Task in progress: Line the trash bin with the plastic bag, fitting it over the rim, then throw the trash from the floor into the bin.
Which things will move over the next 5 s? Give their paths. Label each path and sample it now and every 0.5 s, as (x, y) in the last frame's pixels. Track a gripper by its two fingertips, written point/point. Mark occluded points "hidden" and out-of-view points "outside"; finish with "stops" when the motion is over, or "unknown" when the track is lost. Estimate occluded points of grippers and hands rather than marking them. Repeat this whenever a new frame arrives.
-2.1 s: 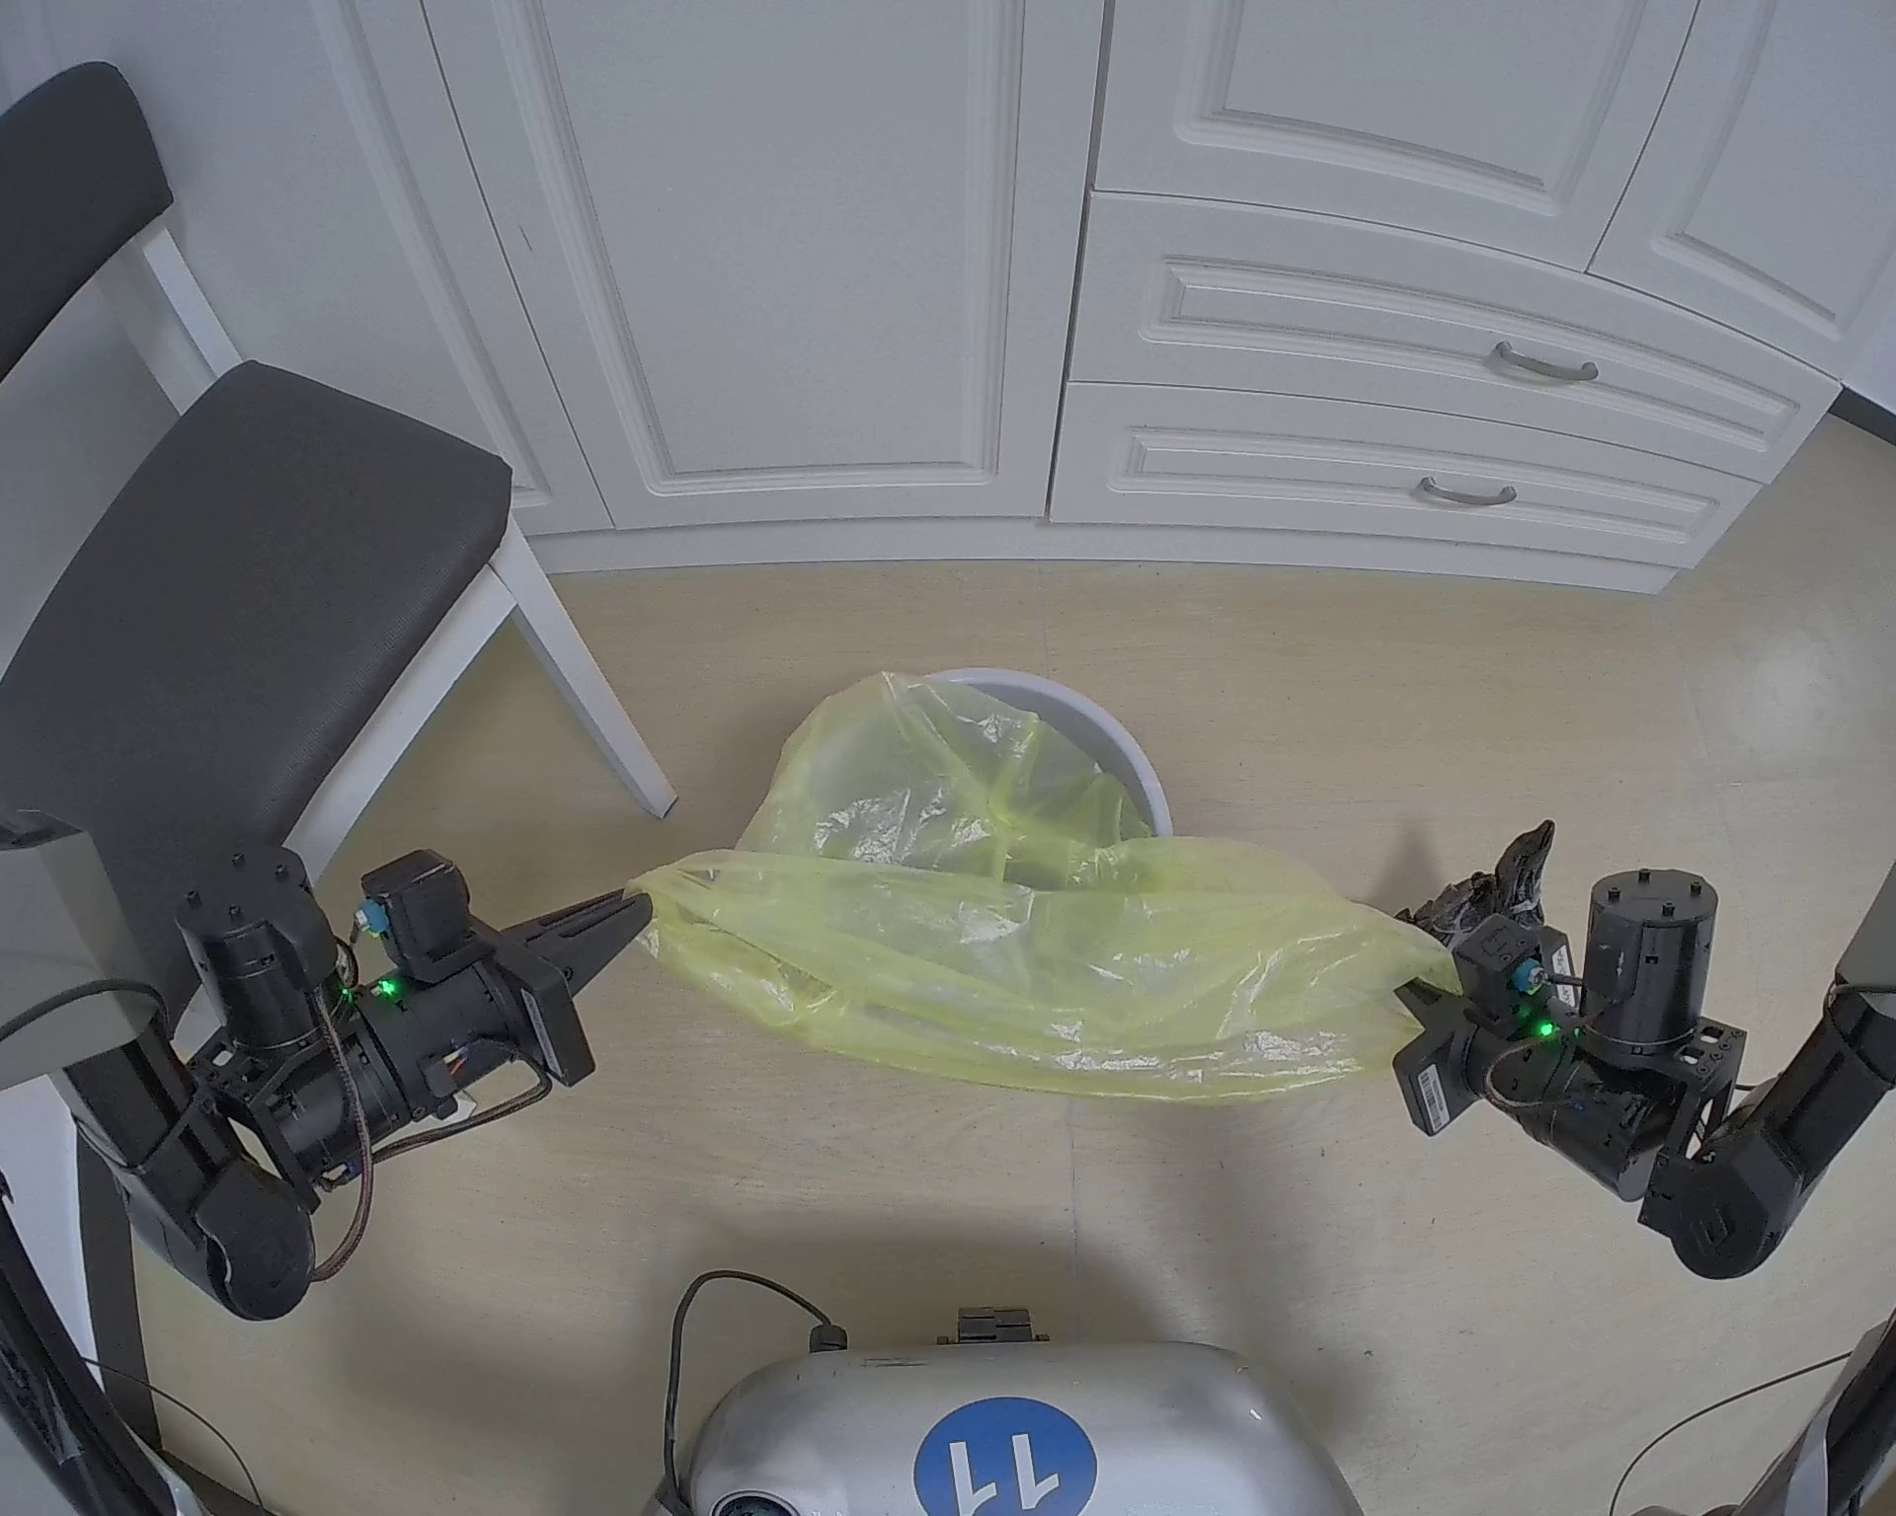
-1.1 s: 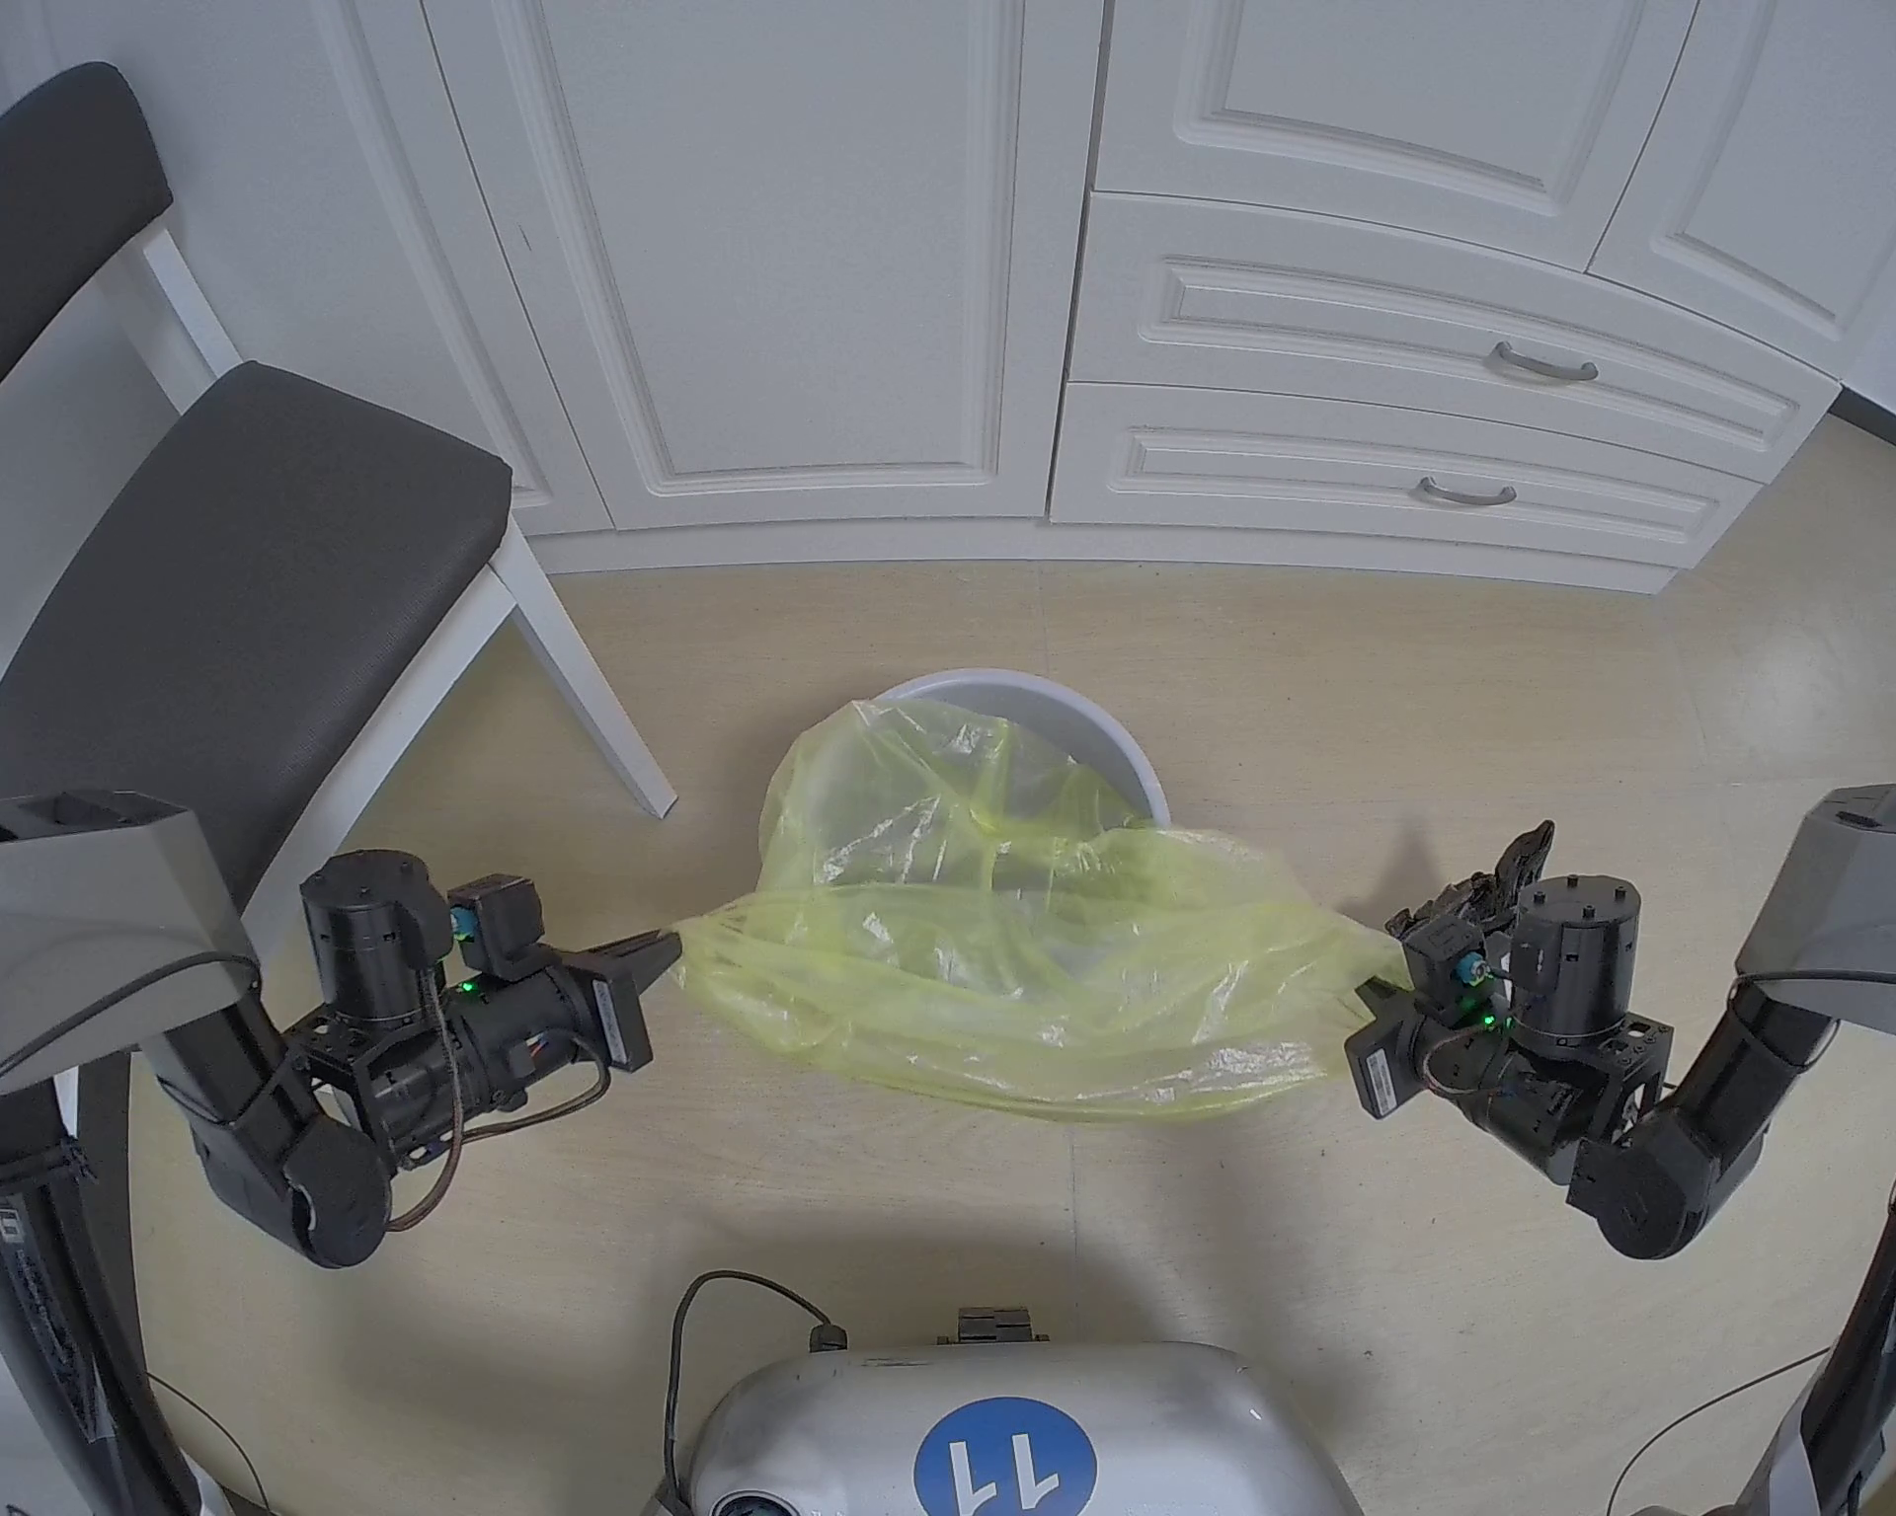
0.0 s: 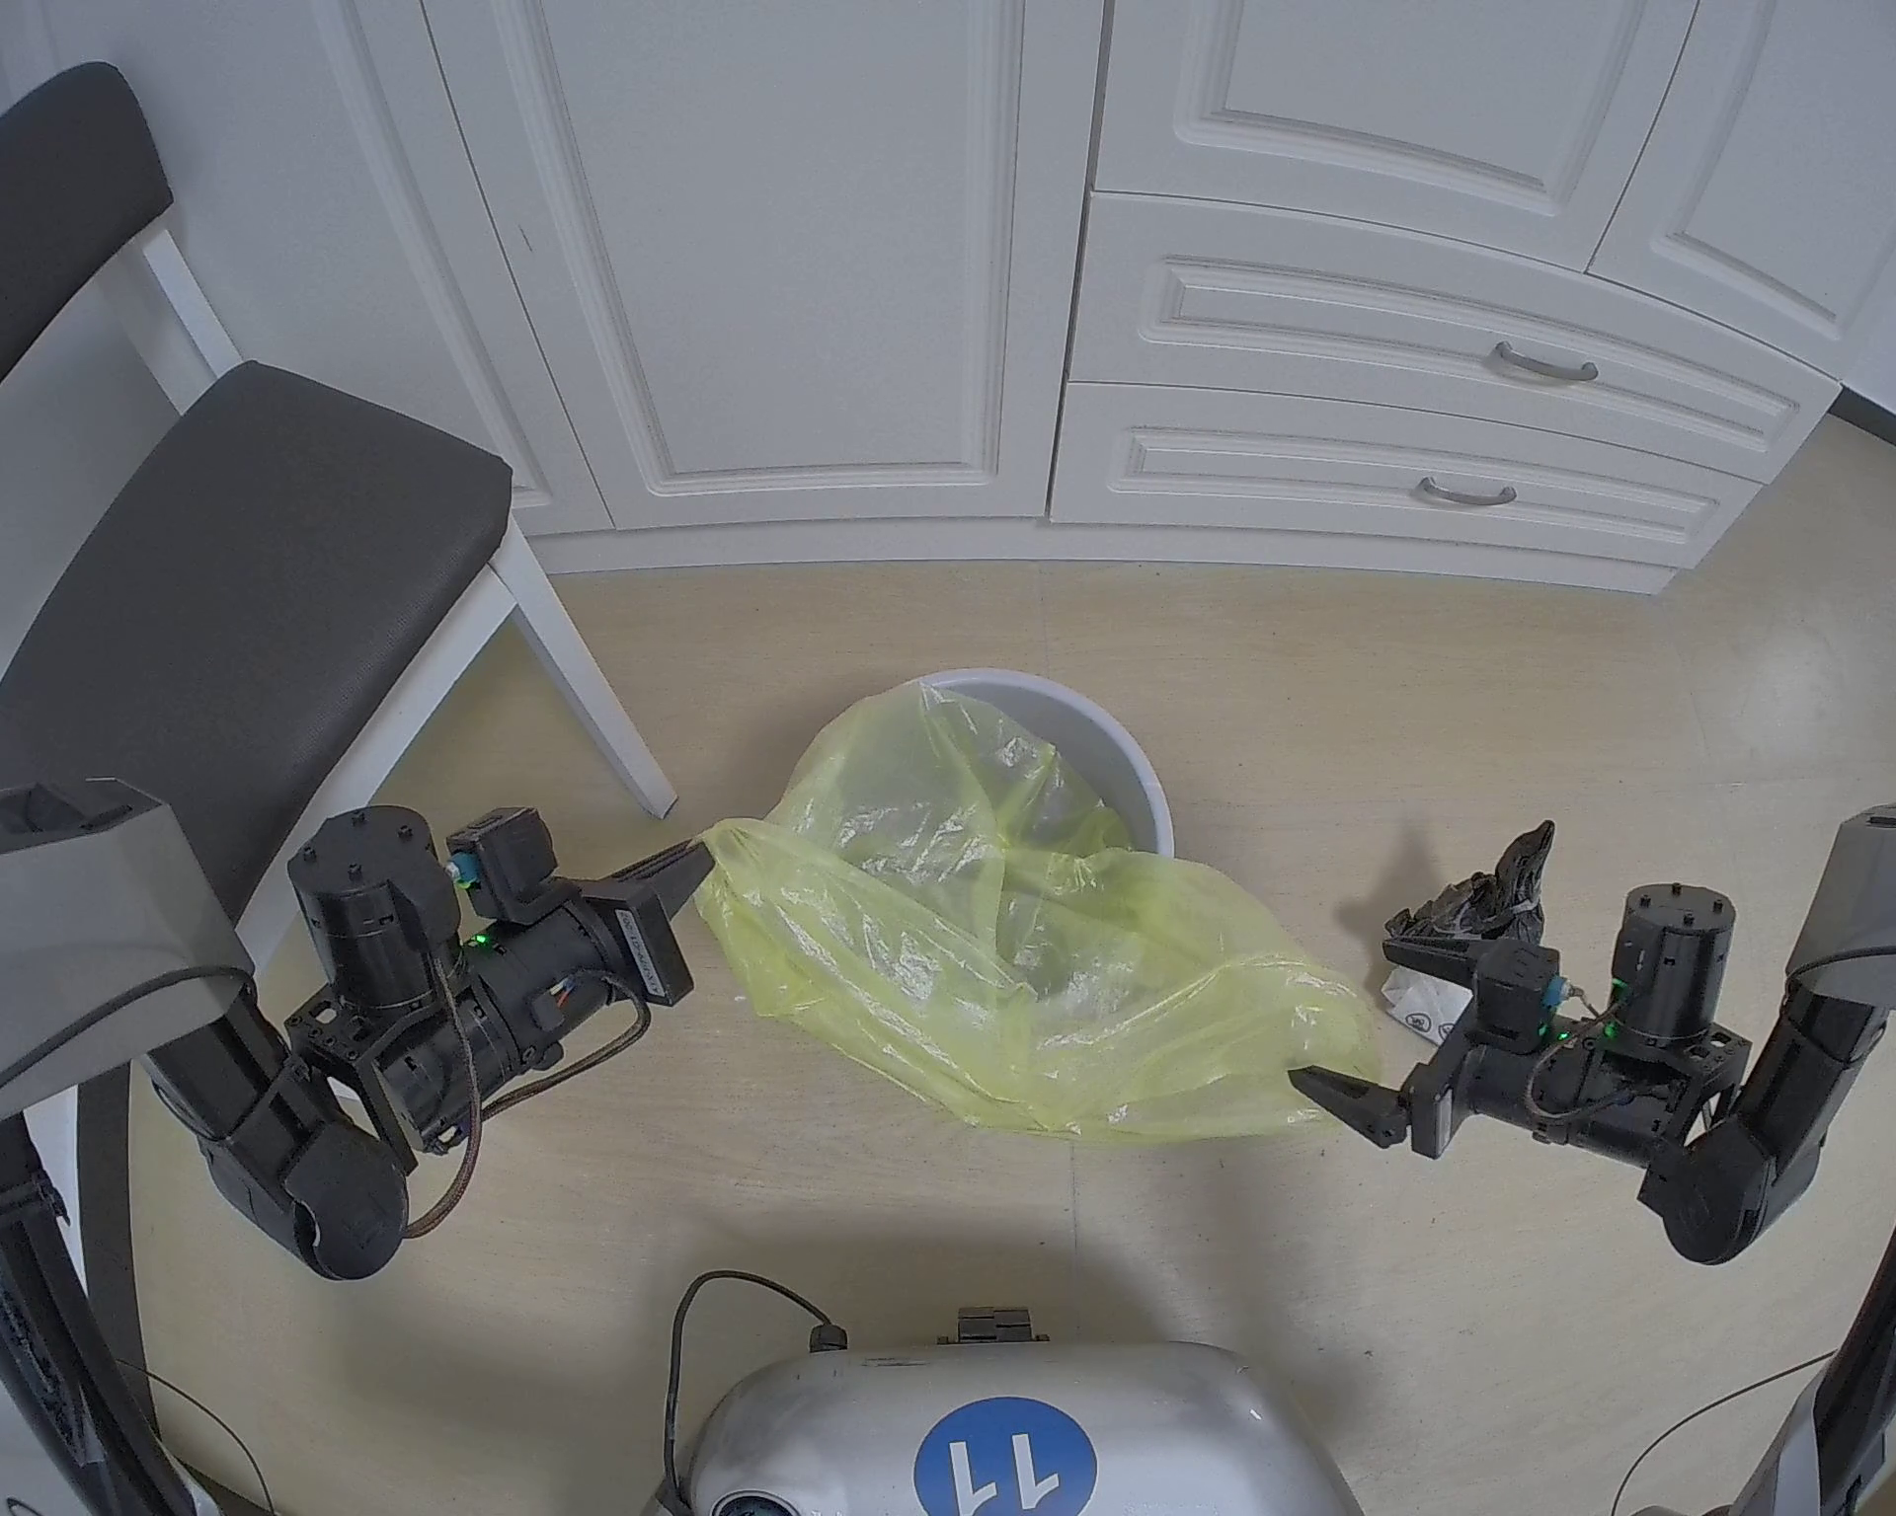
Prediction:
yellow plastic bag: (1016, 936) (1011, 931) (1006, 926) (1000, 922) stops
robot's left gripper: (701, 855)/(708, 855) (662, 843)/(669, 843) (659, 838)/(666, 838) (658, 834)/(664, 834) (651, 832)/(658, 832) (644, 823)/(650, 823) (648, 828)/(655, 828) (673, 851)/(680, 851) (678, 848)/(685, 848) (689, 865)/(696, 865) (685, 847)/(692, 848)
robot's right gripper: (1295, 1074)/(1387, 959) (1363, 1048)/(1437, 953) (1257, 1041)/(1357, 928) (1251, 1087)/(1350, 953) (1108, 1241)/(1208, 1089) (1063, 1154)/(1186, 1035) (1124, 1041)/(1136, 1032) (1157, 866)/(1165, 864) (1094, 1184)/(1202, 1063) (1067, 1201)/(1180, 1083) (1077, 1069)/(1123, 1040)

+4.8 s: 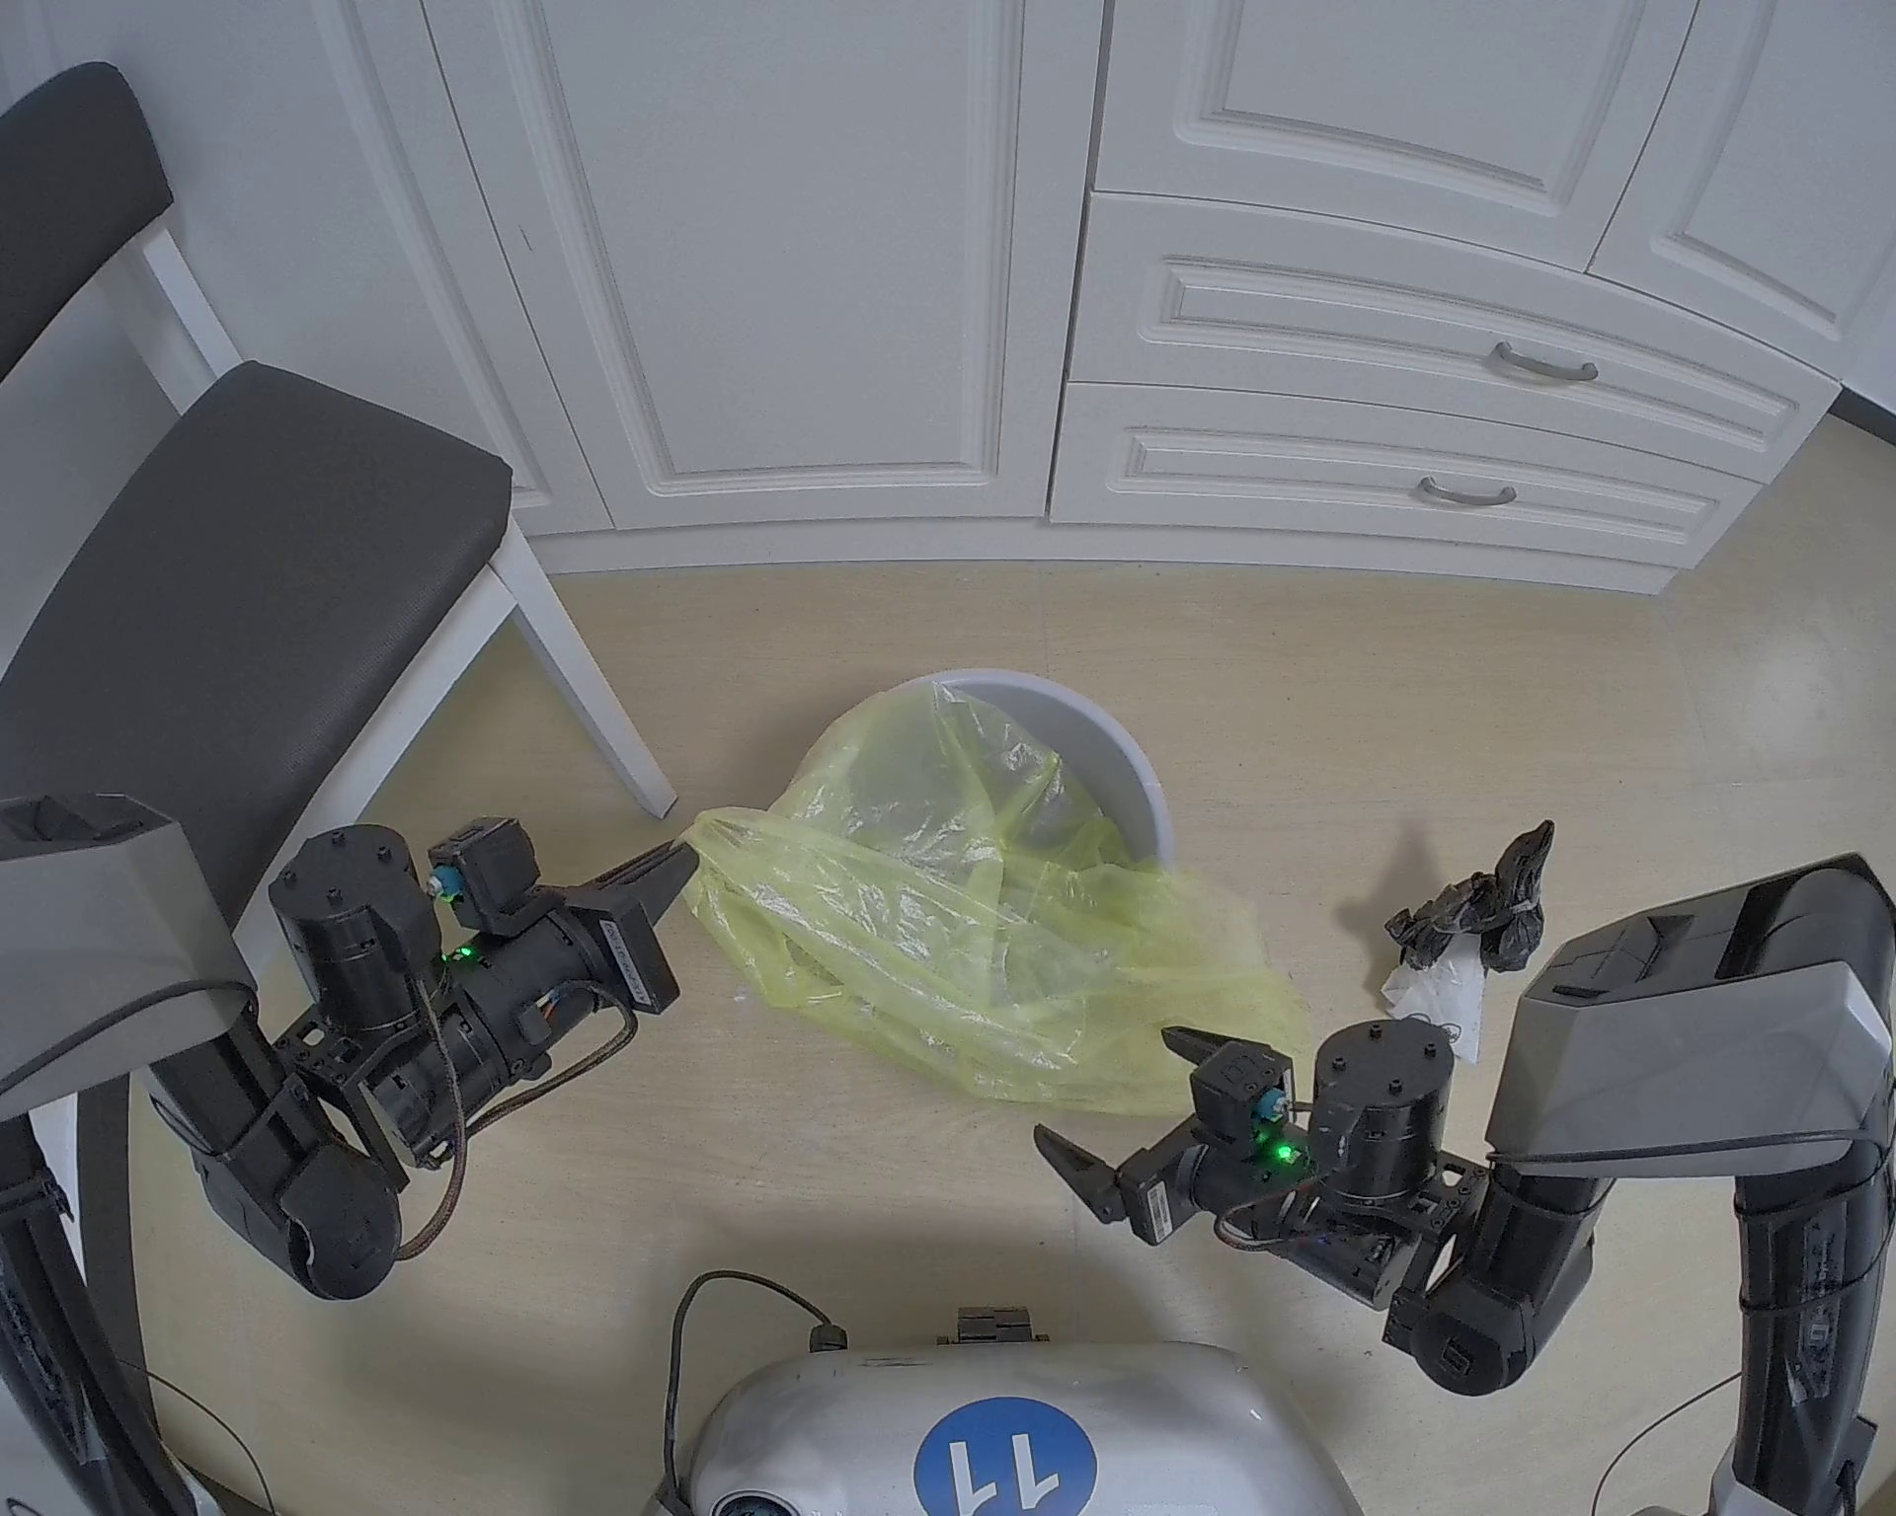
yellow plastic bag: (990, 921) (986, 913) (982, 906) (979, 887) (971, 870) (965, 871) (964, 887) (956, 896) (945, 900) (935, 893) (963, 857)
robot's left gripper: (685, 854)/(691, 855) (687, 830)/(694, 831) (689, 798)/(696, 798) (698, 687)/(706, 685) (718, 658)/(726, 655) (720, 653)/(728, 650) (722, 664)/(729, 662) (694, 883)/(702, 884) (698, 860)/(705, 860) (621, 868)/(740, 890) (595, 835)/(711, 860)
robot's right gripper: (1045, 1139)/(1165, 1045) (1117, 964)/(1124, 961) (1156, 893)/(1163, 891) (1096, 1003)/(1227, 923) (1053, 1075)/(1189, 969) (1039, 1046)/(1179, 956) (1108, 933)/(1121, 928) (1115, 859)/(1123, 857) (1089, 837)/(1096, 836) (1068, 828)/(1076, 828) (1046, 633)/(1053, 633)

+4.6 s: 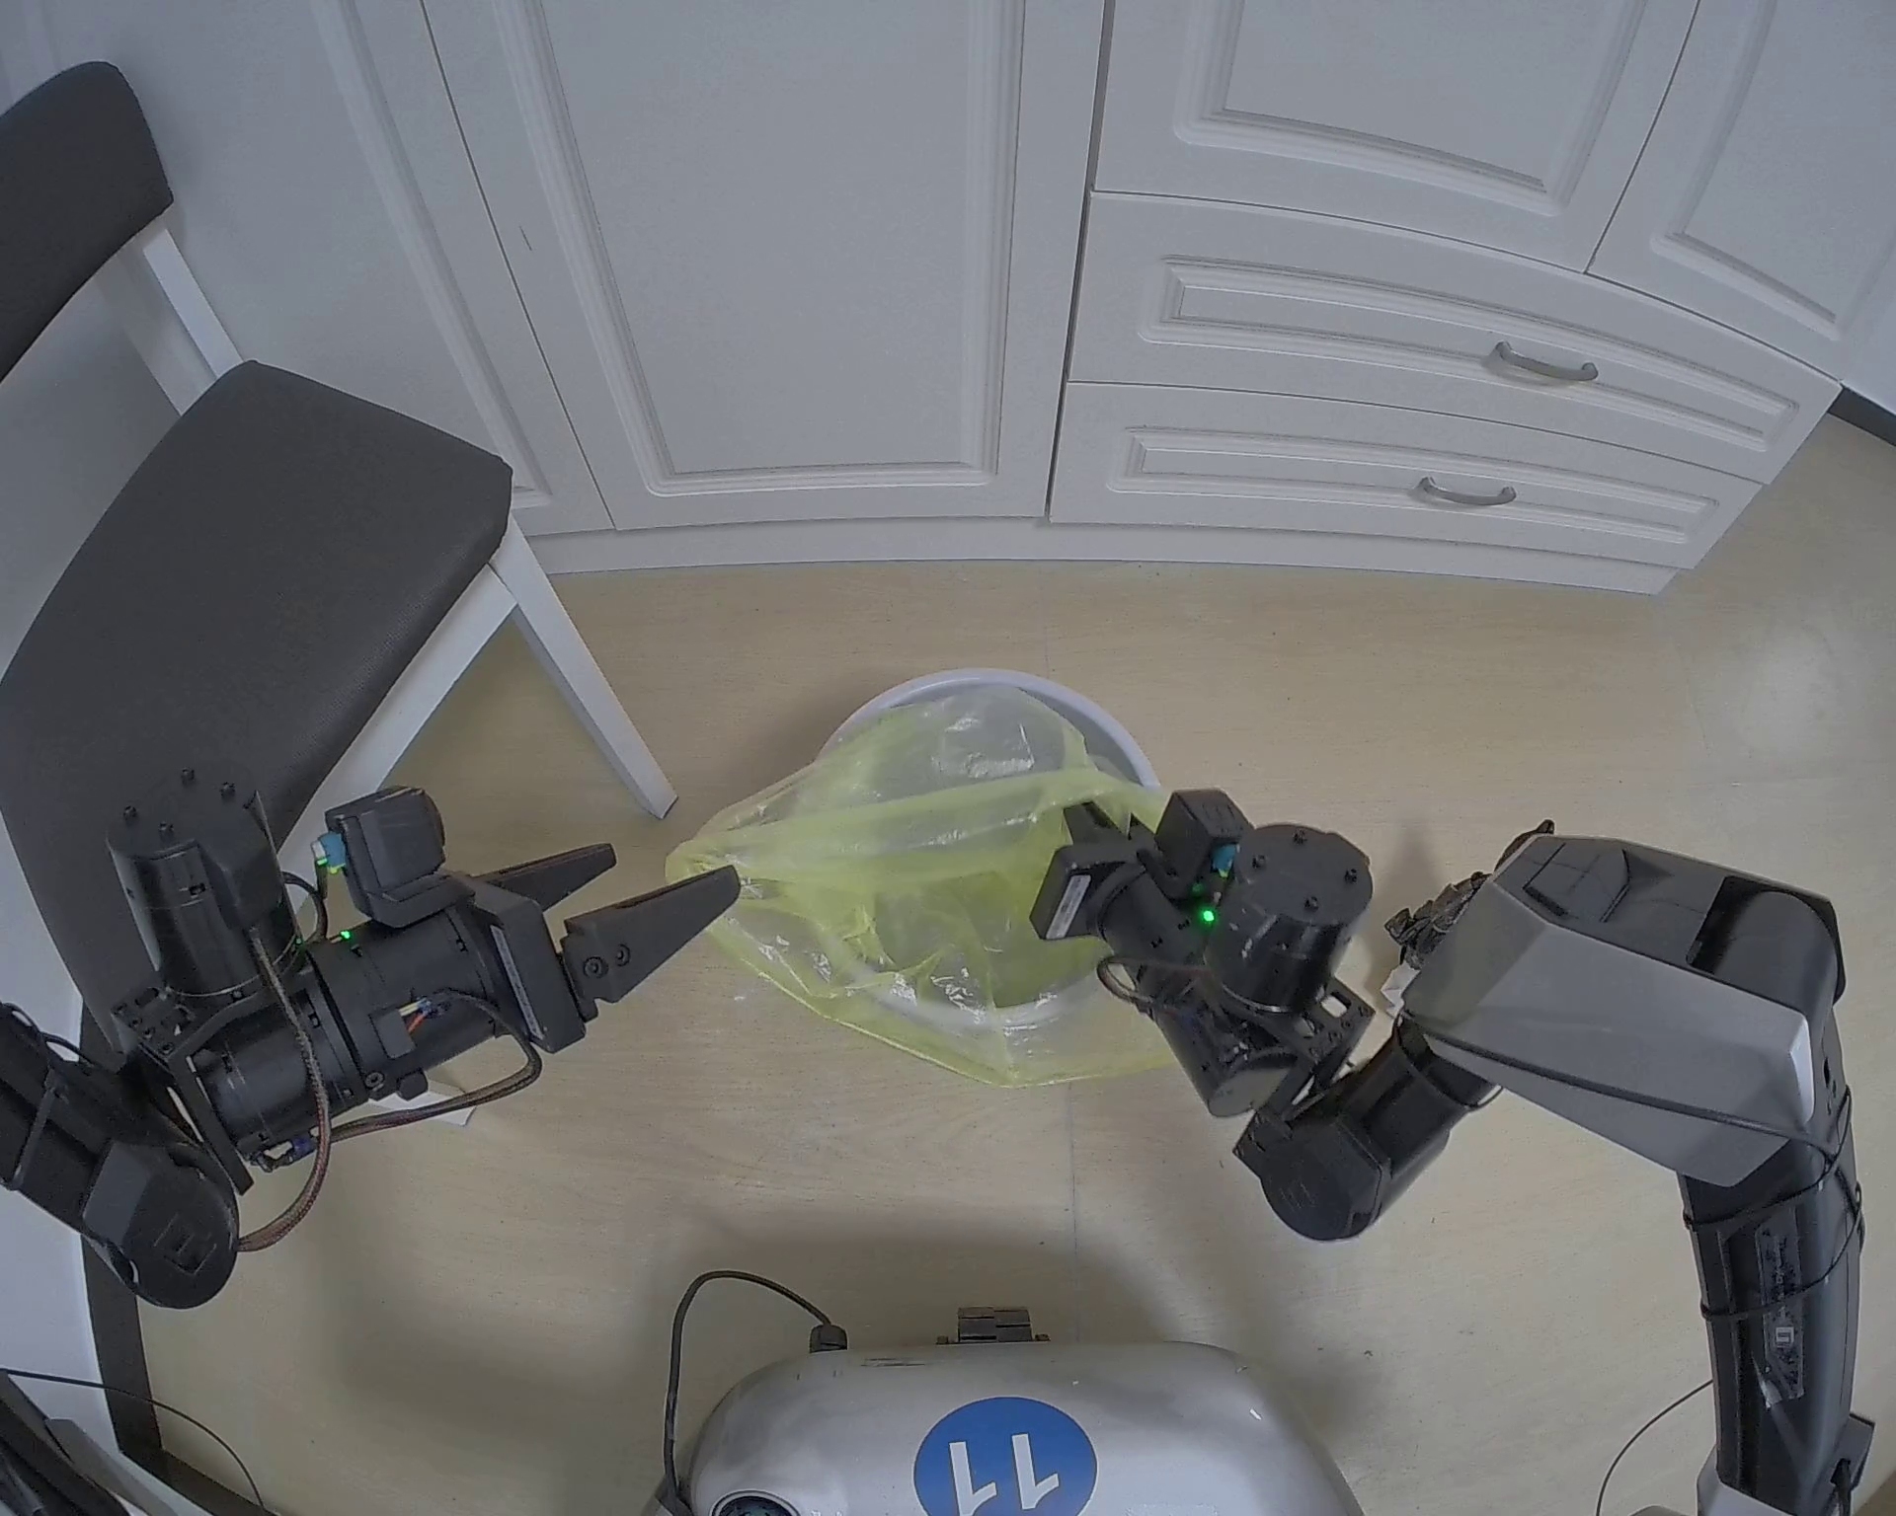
yellow plastic bag: (933, 891) (970, 848) (1007, 805) (1009, 803) (1016, 820) (1019, 823) (1017, 802) (1016, 782) (1011, 778) (1003, 781) (985, 815)
robot's left gripper: (610, 859)/(727, 883) (596, 834)/(712, 860) (610, 779)/(727, 830) (694, 892)/(818, 963) (728, 874)/(876, 917) (796, 843)/(953, 862) (763, 782)/(911, 792) (696, 657)/(835, 669) (722, 631)/(860, 633) (718, 624)/(848, 624) (684, 686)/(807, 688)
robot's right gripper: (1067, 791)/(1074, 791) (1036, 620)/(1043, 621) (1030, 615)/(1037, 615) (948, 628)/(1093, 621) (1049, 711)/(1196, 701) (1160, 636)/(1301, 646) (1180, 678)/(1312, 687) (1160, 733)/(1286, 736) (1174, 684)/(1287, 708) (1182, 699)/(1286, 730) (1171, 770)/(1274, 796)

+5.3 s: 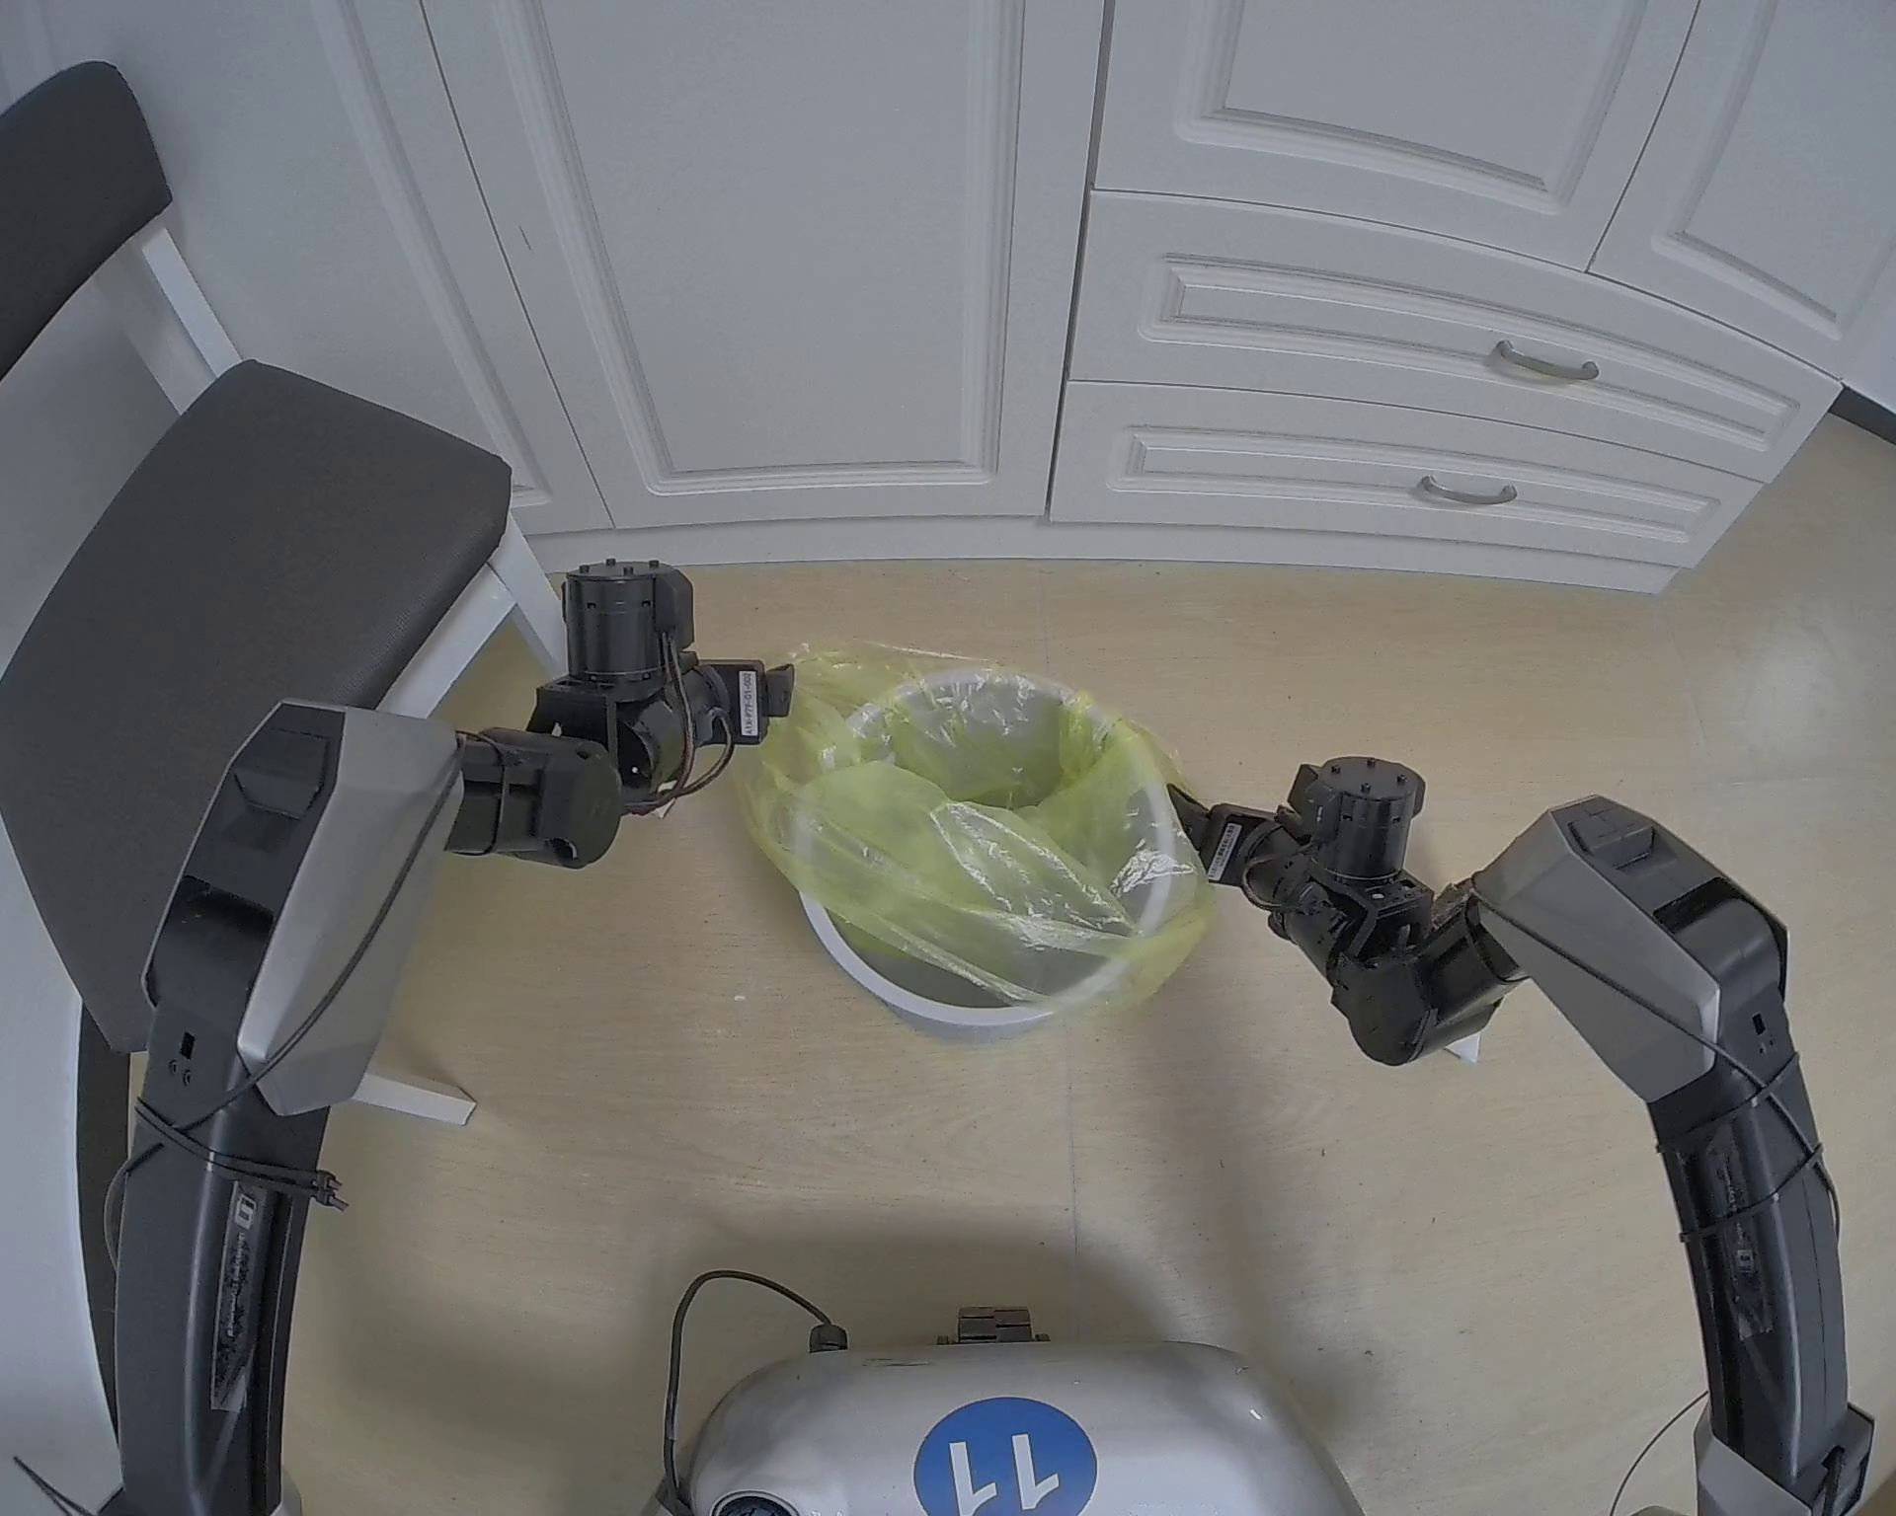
yellow plastic bag: (978, 817) (951, 788) (954, 802) (963, 820) (972, 832) (963, 859) (955, 872) (948, 885) stops
robot's left gripper: (659, 672)/(783, 672) (643, 606)/(780, 604) (656, 573)/(803, 569) (783, 682)/(946, 689) (729, 790)/(887, 813) (638, 887)/(795, 893) (564, 917)/(705, 893) (604, 968)/(728, 930) (620, 1006)/(739, 965) (579, 933)/(701, 885) (674, 857)/(808, 833)
robot's right gripper: (1172, 798)/(1277, 818) (1190, 847)/(1305, 838) (1132, 935)/(1250, 911) (1022, 1062)/(1148, 1014) (1005, 1070)/(1137, 1005) (1025, 998)/(1166, 934) (1138, 933)/(1275, 887) (1128, 947)/(1263, 903) (1123, 921)/(1261, 881) (1063, 868)/(1209, 831) (1052, 855)/(1201, 818)

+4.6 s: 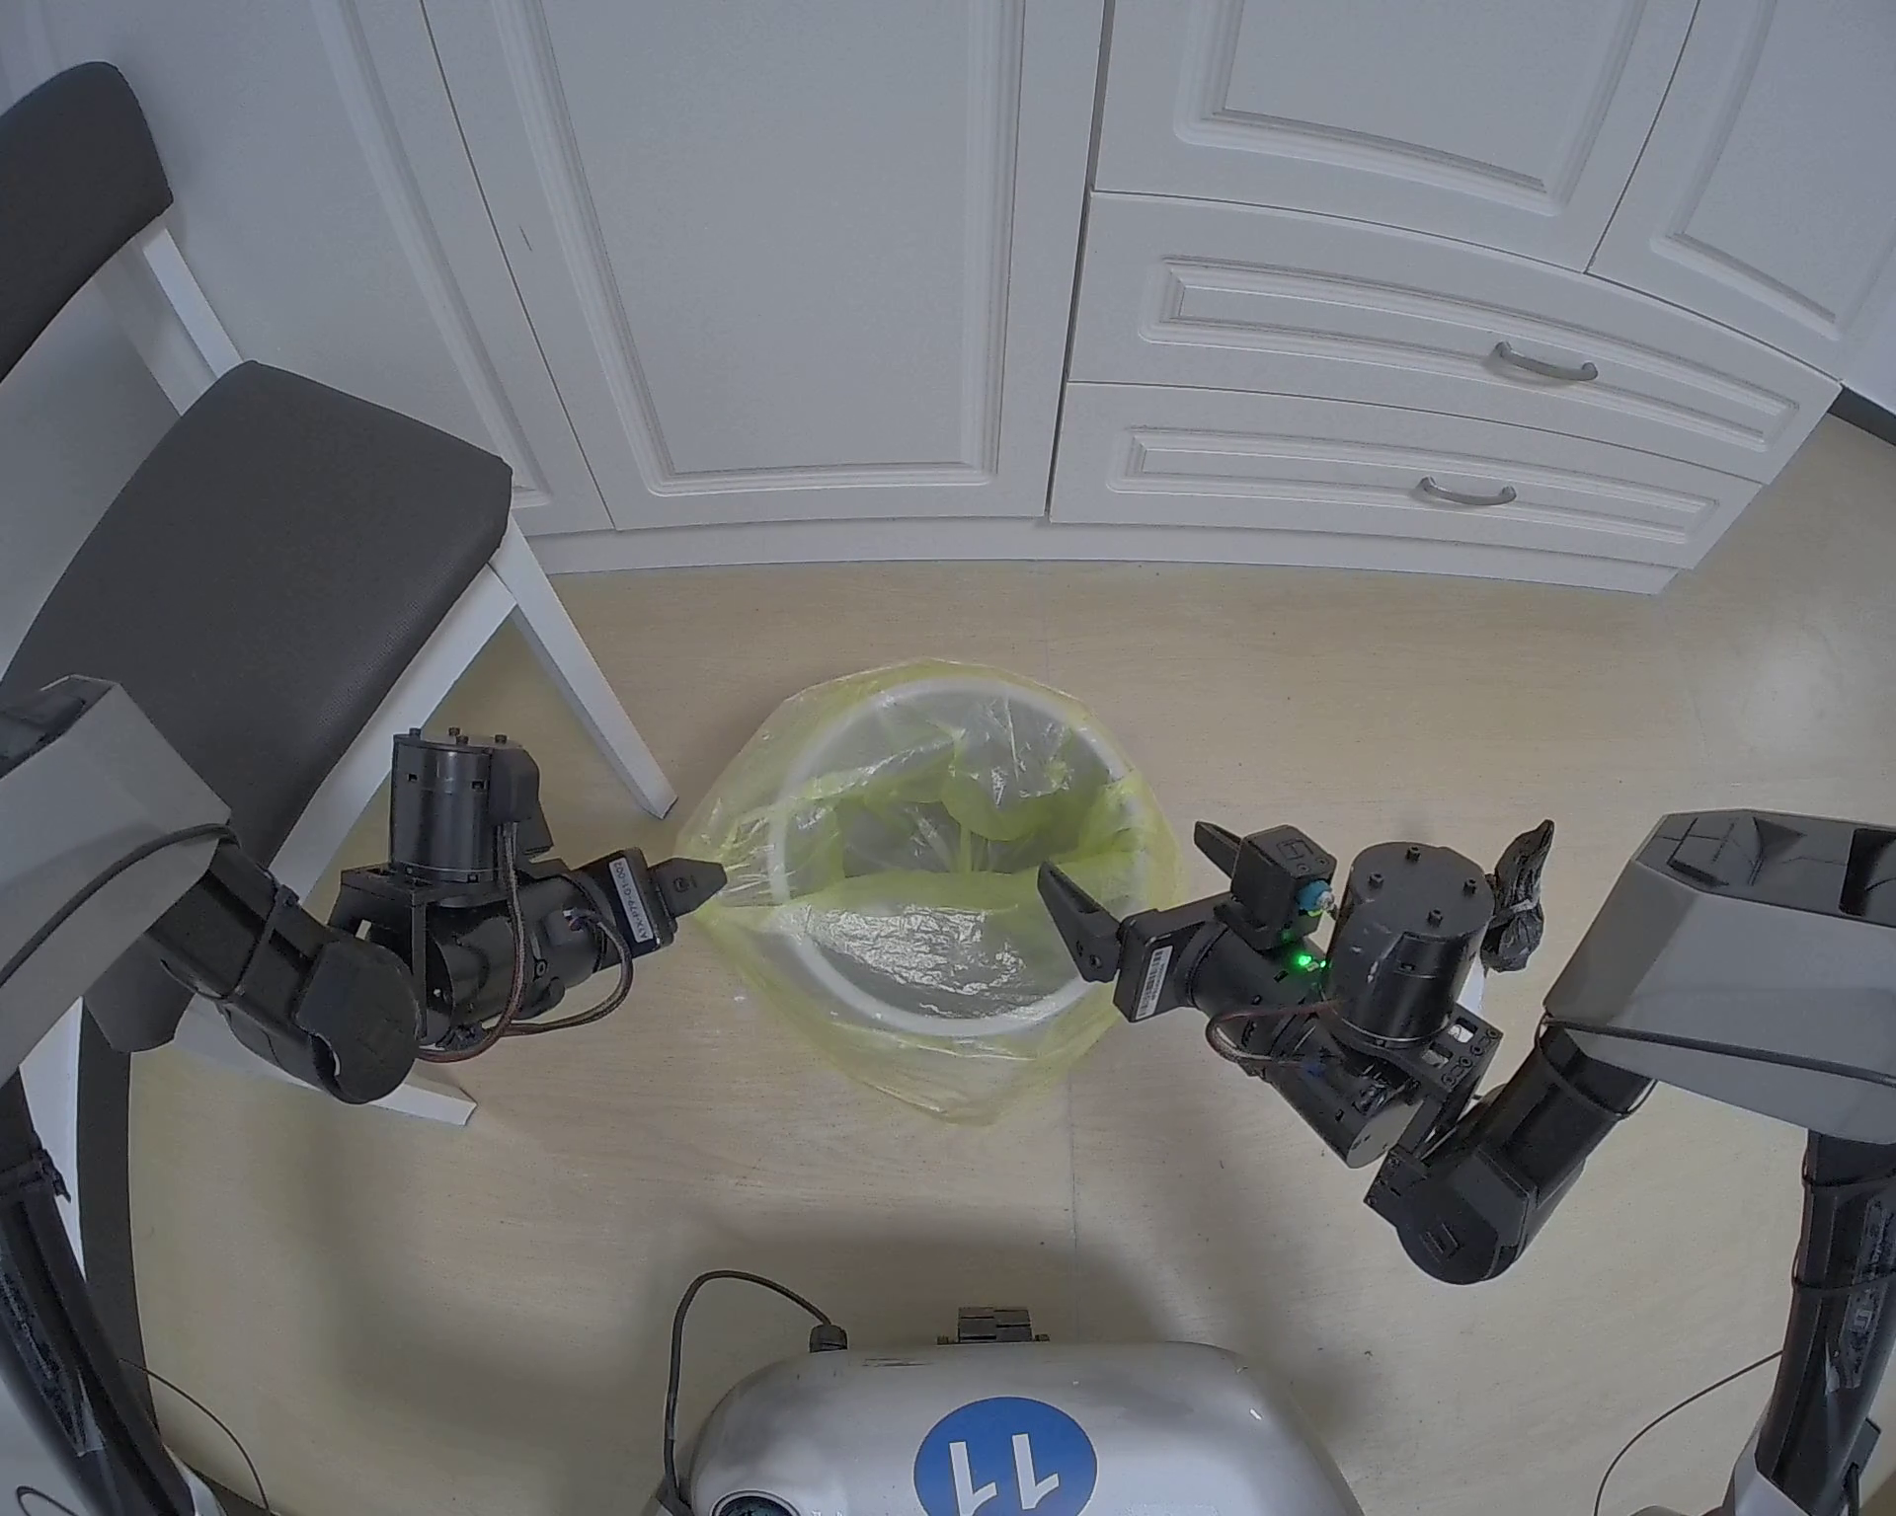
robot's left gripper: (593, 925)/(716, 877) (683, 853)/(818, 842) (702, 811)/(836, 824) (657, 709)/(783, 677) (662, 728)/(786, 692) (656, 736)/(781, 701) (672, 744)/(788, 711) (692, 769)/(803, 737) (683, 787)/(799, 757) (668, 724)/(804, 697) (677, 724)/(839, 708)
robot's right gripper: (1049, 877)/(1196, 839) (1068, 832)/(1217, 797) (1116, 783)/(1264, 756) (1113, 818)/(1258, 787) (1086, 869)/(1228, 834) (1085, 865)/(1227, 829) (1083, 864)/(1225, 829) (1090, 853)/(1232, 819) (1053, 858)/(1197, 820) (904, 872)/(1054, 849) (887, 863)/(894, 862)

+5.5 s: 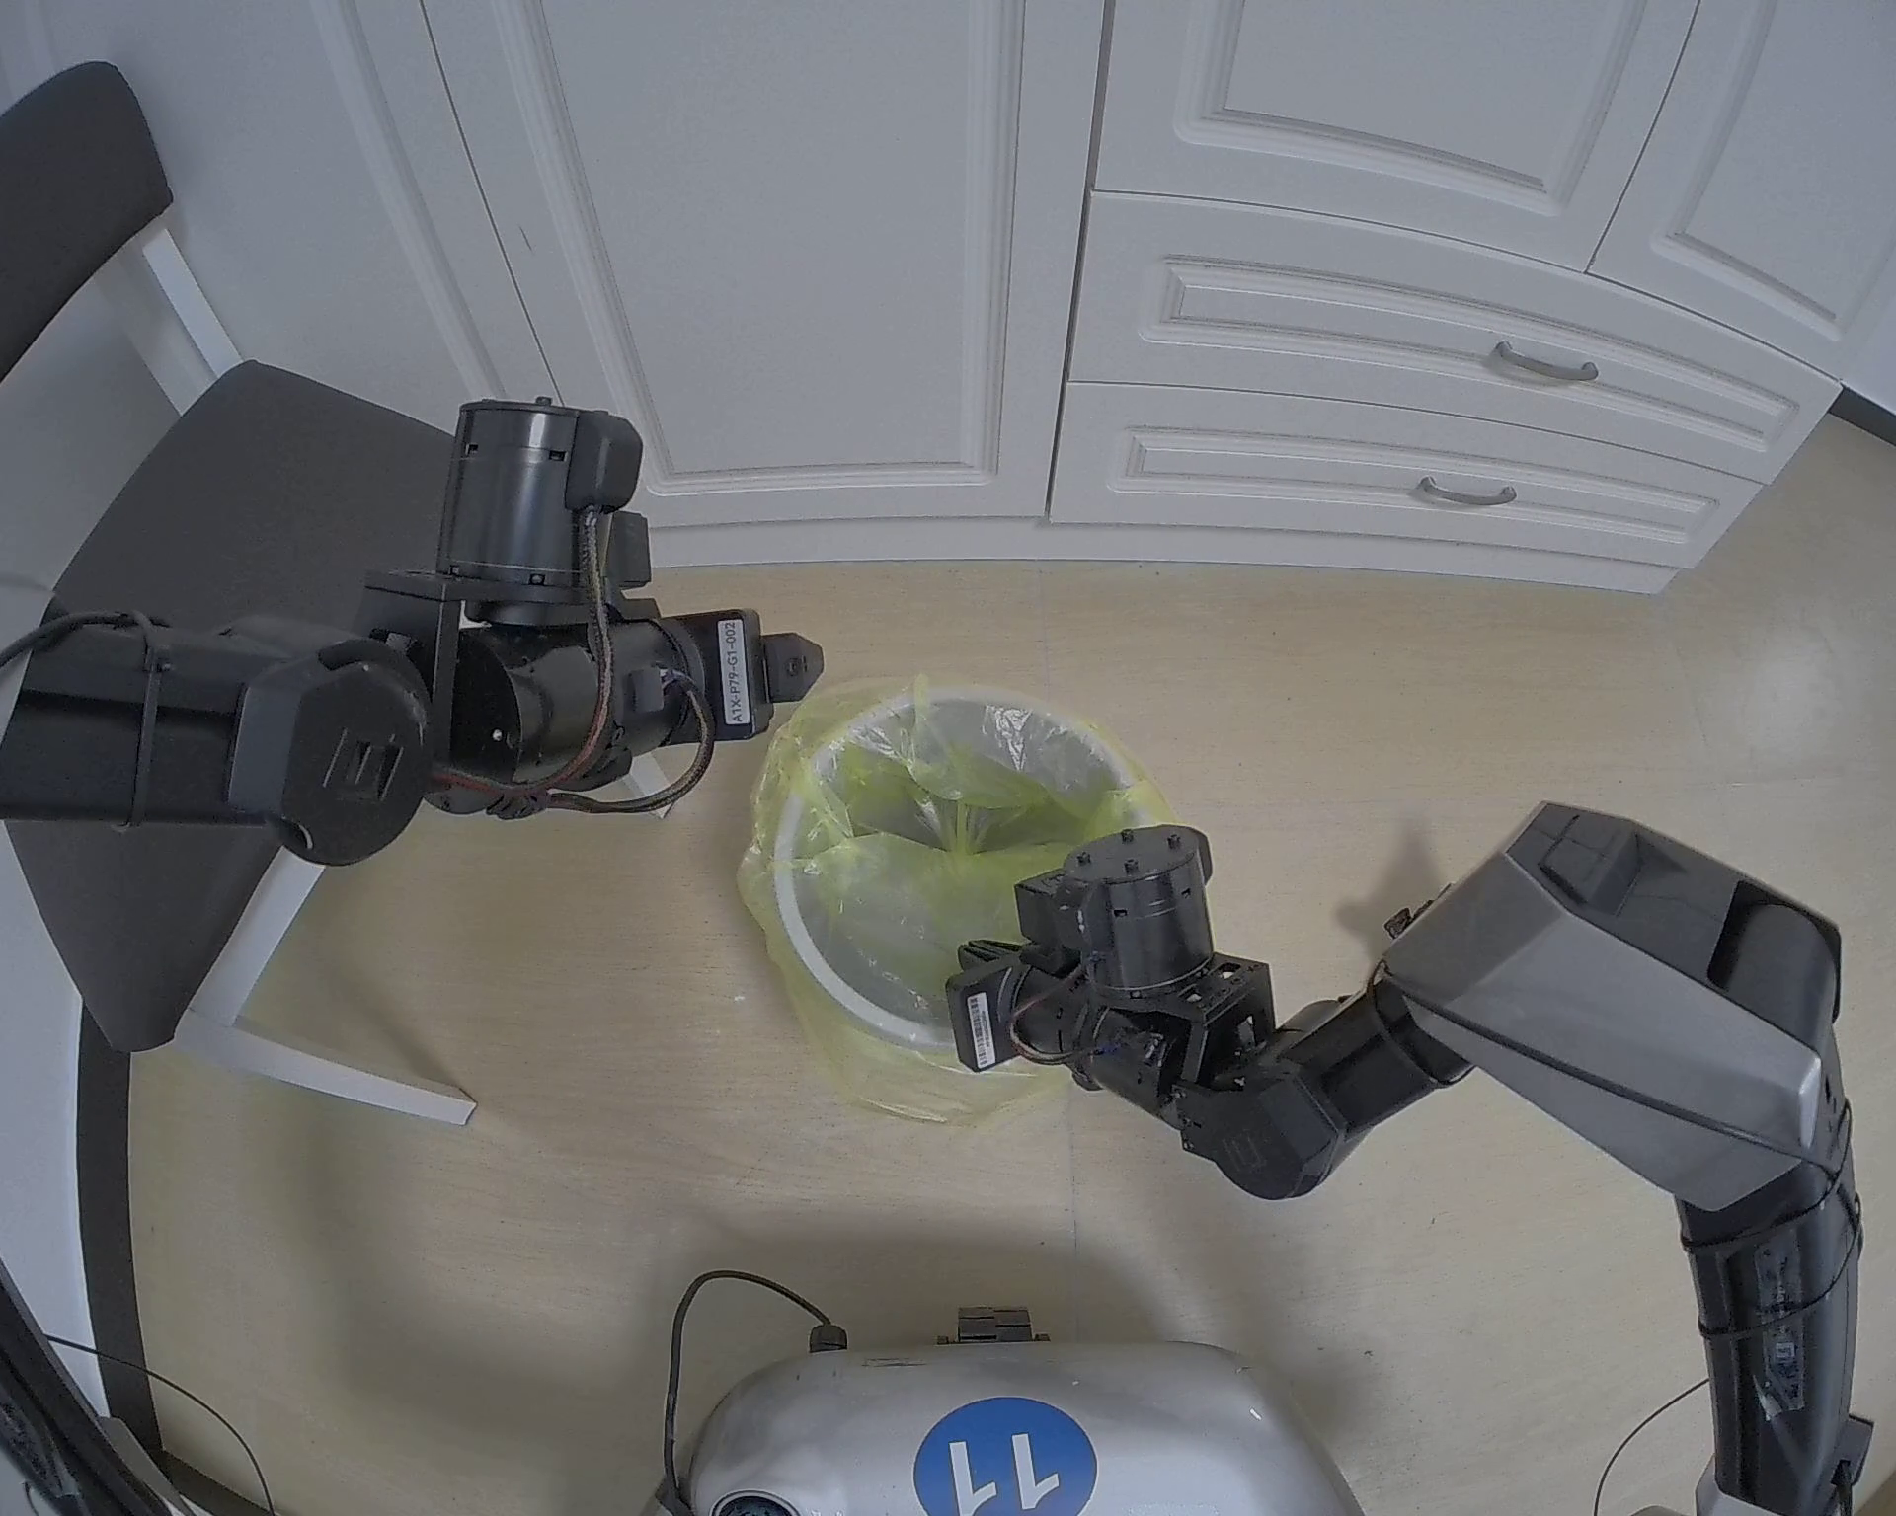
robot's left gripper: (637, 678)/(809, 662) (627, 686)/(796, 667) (607, 740)/(771, 722) (587, 772)/(748, 755) (570, 781)/(730, 763) (473, 837)/(640, 820) (433, 867)/(599, 850) (432, 880)/(596, 864) (456, 885)/(627, 879) (469, 893)/(642, 889) (512, 890)/(685, 881)
robot's right gripper: (968, 962)/(975, 960) (956, 918)/(963, 915) (975, 913)/(982, 910) (991, 922)/(998, 920) (1081, 823)/(1088, 820) (1262, 852)/(1267, 849) (1180, 965)/(1185, 964) (1192, 979)/(1197, 977) (1306, 950)/(1401, 904) (1418, 942)/(1507, 916) (1401, 985)/(1487, 976)

